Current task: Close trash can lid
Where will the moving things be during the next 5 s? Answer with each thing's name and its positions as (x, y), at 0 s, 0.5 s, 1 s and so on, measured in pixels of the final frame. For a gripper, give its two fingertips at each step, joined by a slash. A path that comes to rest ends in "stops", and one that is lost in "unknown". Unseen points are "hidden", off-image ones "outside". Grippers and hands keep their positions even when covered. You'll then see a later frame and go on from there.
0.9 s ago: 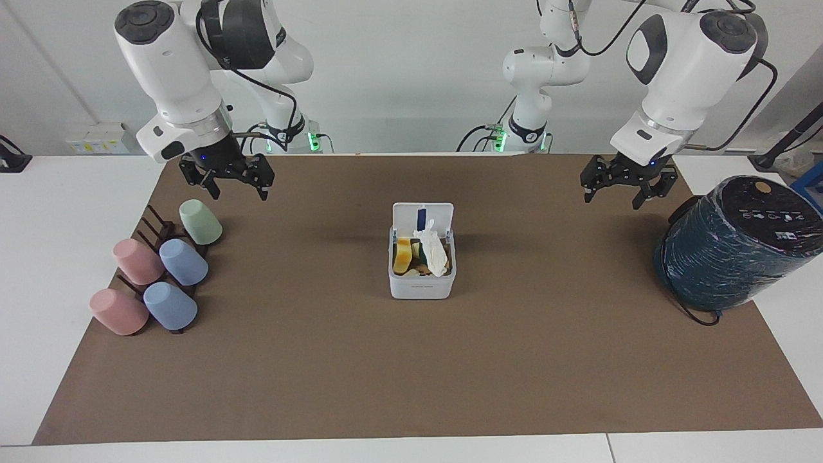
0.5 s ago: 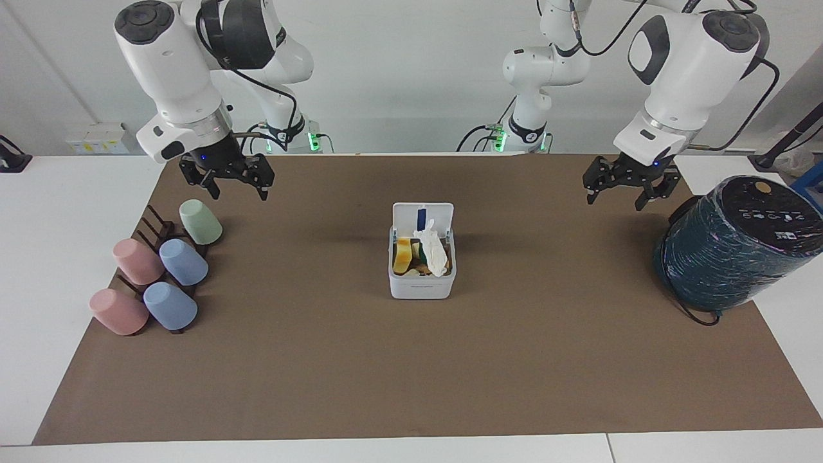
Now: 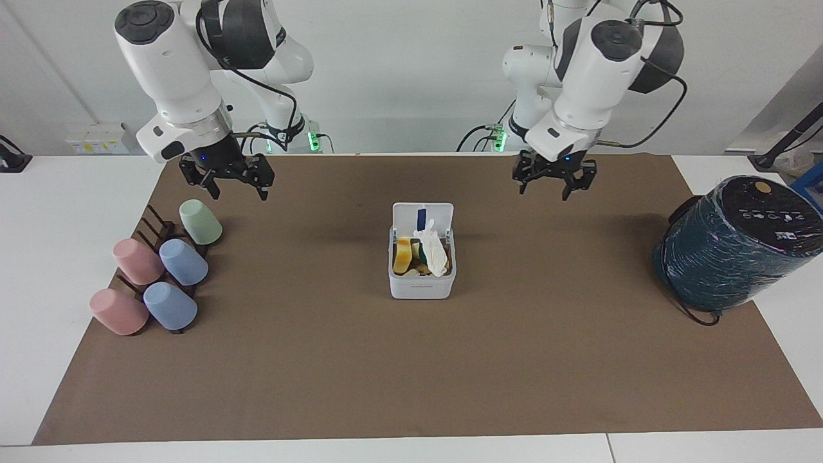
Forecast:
white trash can lid: (423, 217) (423, 217) (422, 225) (422, 238) (422, 250) stops
robot's left gripper: (528, 191)/(569, 197) (440, 186)/(462, 188) (430, 217)/(436, 218) (428, 241)/(433, 242) (424, 262)/(429, 263) (423, 264)/(428, 265) (422, 269)/(425, 270) (425, 261)/(428, 261) (439, 252)/(442, 252) (542, 240)/(547, 240) (605, 216)/(635, 214)

